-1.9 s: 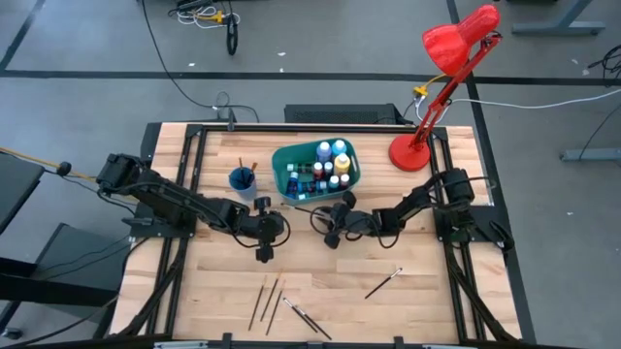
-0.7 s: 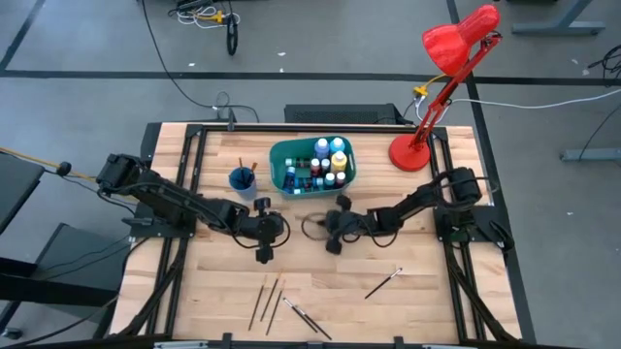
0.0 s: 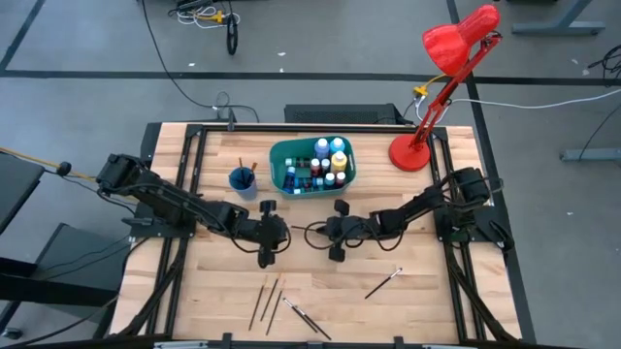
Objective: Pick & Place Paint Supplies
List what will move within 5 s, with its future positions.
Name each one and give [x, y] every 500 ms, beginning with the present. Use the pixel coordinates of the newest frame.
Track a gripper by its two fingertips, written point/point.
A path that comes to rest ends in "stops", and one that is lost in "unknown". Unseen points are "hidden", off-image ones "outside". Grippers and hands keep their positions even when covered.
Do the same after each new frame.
black paintbrush: [314, 231] [325, 212] [337, 219] [332, 234] [324, 237] [322, 236] hidden hidden hidden hidden hidden
robot's left gripper: [288, 229]/[287, 240] [298, 249]/[296, 260] [311, 227]/[313, 238] [324, 228]/[324, 240] [324, 233]/[323, 247] [324, 239]/[323, 242] [312, 222]/[312, 224] [256, 174]/[258, 176] [239, 169]/[241, 170] [238, 168]/[242, 171] [257, 169]/[262, 174]
robot's right gripper: [316, 231]/[316, 231] [339, 213]/[339, 213] [359, 220]/[359, 220] [344, 236]/[344, 236] [339, 239]/[339, 238] [338, 239]/[337, 236] [333, 227]/[334, 217] stops

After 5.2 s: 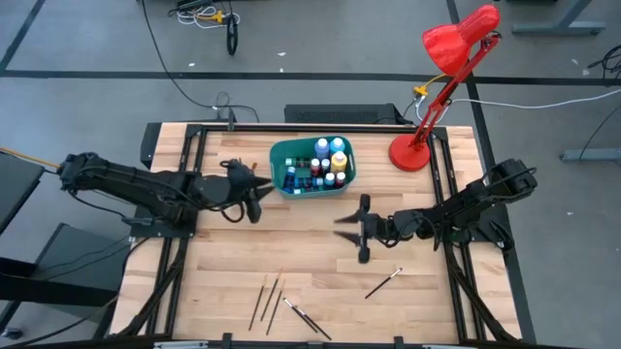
black paintbrush: [384, 283] [384, 283] [384, 283] [384, 282] [383, 276] [378, 274] [377, 274] [375, 266] [325, 250] [310, 242] [312, 238]
robot's left gripper: [271, 180]/[275, 187] [272, 191]/[275, 198] [272, 192]/[274, 199] [272, 194]/[275, 202] [272, 195]/[275, 202] [272, 195]/[275, 202] [272, 195]/[275, 202] [273, 195]/[275, 202] [275, 202]/[277, 209] [281, 213]/[282, 219] [305, 235]/[307, 241]
robot's right gripper: [332, 232]/[333, 222] [351, 281]/[345, 270] [379, 278]/[375, 271] [392, 287]/[389, 282] [387, 283]/[383, 279] [383, 274]/[380, 270] [383, 273]/[380, 269] [378, 265]/[378, 265] [333, 247]/[333, 247] [315, 232]/[315, 232] [320, 236]/[320, 236]

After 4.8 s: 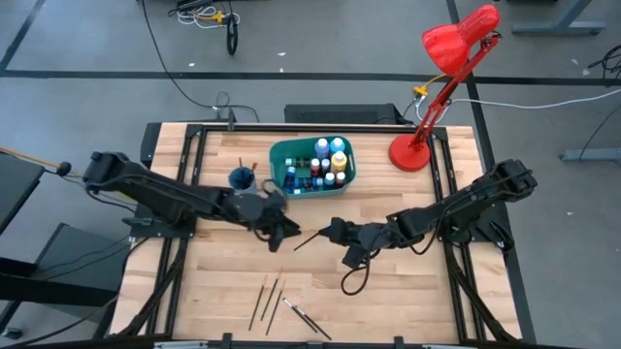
black paintbrush: [312, 238] [312, 240] [311, 242] [311, 243] [309, 241] [289, 204] [258, 172] [242, 167] [241, 171] stops
robot's left gripper: [299, 229]/[300, 234] [315, 238]/[316, 243] [318, 239]/[319, 244] [317, 239]/[318, 244] [317, 240]/[317, 242] [315, 227]/[315, 228] [263, 159]/[264, 160] [240, 164]/[242, 165] [240, 166]/[243, 167] [243, 166]/[246, 168] [246, 167]/[249, 169]

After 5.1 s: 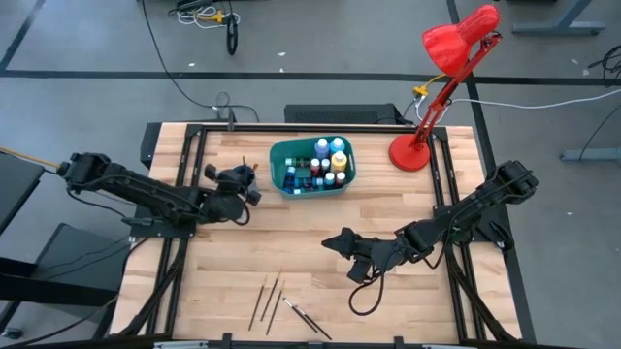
black paintbrush: [312, 322] [312, 322] [312, 322] [312, 322] [312, 322] [313, 321] [318, 318] [325, 313] [332, 309] [335, 307] [337, 305]
robot's left gripper: [246, 165]/[250, 167] [273, 176]/[275, 179] [287, 248]/[286, 252] [293, 284]/[289, 293] [288, 296]/[283, 305] [289, 304]/[283, 313] [293, 301]/[287, 310] [299, 294]/[293, 302] [302, 267]/[298, 277] stops
robot's right gripper: [324, 245]/[322, 244] [317, 247]/[316, 244] [315, 257]/[315, 253] [313, 249]/[312, 244] [312, 246]/[311, 240] [310, 240]/[310, 234] [310, 239]/[310, 234] [310, 239]/[310, 233] [321, 266]/[320, 259] [324, 297]/[325, 285] [325, 299]/[328, 288]

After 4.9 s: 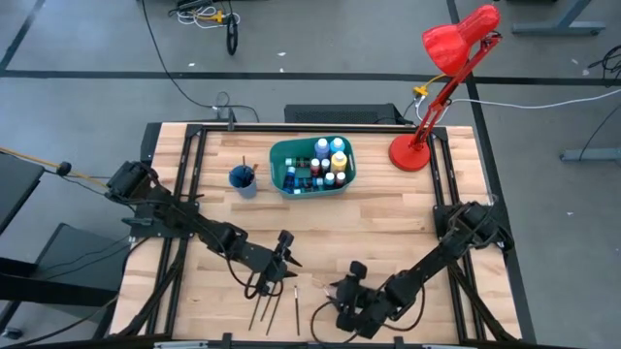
black paintbrush: [337, 305] [336, 305] [336, 303] [334, 291] [327, 277] [324, 268] [327, 267] [325, 257] [332, 233] [337, 255] [338, 261]
robot's left gripper: [302, 266]/[297, 275] [302, 267]/[297, 276] [302, 267]/[297, 276] [302, 267]/[297, 276] [302, 267]/[297, 276] [302, 267]/[297, 276] [302, 267]/[298, 276] [302, 267]/[298, 276] [303, 267]/[299, 276] [322, 246]/[321, 258] [324, 246]/[321, 258]
robot's right gripper: [327, 296]/[330, 284] [324, 301]/[326, 291] [325, 295]/[327, 288] [323, 284]/[323, 282] [312, 263]/[313, 259] [312, 262]/[313, 255] [310, 261]/[311, 256] [309, 256]/[309, 255] [314, 225]/[314, 224] [322, 262]/[322, 261] [327, 262]/[327, 262]

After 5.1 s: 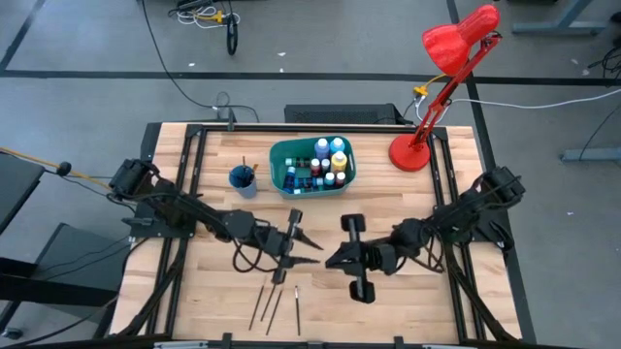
black paintbrush: [339, 262] [324, 264] [316, 265] [313, 266] [313, 258] [313, 243] [313, 229] [293, 188] [289, 198] [291, 202] [292, 205]
robot's left gripper: [323, 249]/[320, 261] [324, 244]/[322, 256] [325, 244]/[323, 256] [321, 241]/[321, 251] [317, 245]/[317, 258] [303, 224]/[308, 235] [267, 212]/[272, 224] [264, 198]/[267, 210] [286, 193]/[289, 206] [288, 198]/[290, 211] [288, 199]/[289, 212]
robot's right gripper: [327, 265]/[327, 265] [315, 268]/[314, 268] [304, 273]/[303, 273] [301, 272]/[301, 271] [299, 267]/[299, 266] [296, 250]/[296, 250] [300, 228]/[300, 227] [281, 186]/[281, 185] [277, 193]/[277, 193] [279, 200]/[279, 200] [281, 204]/[281, 203]

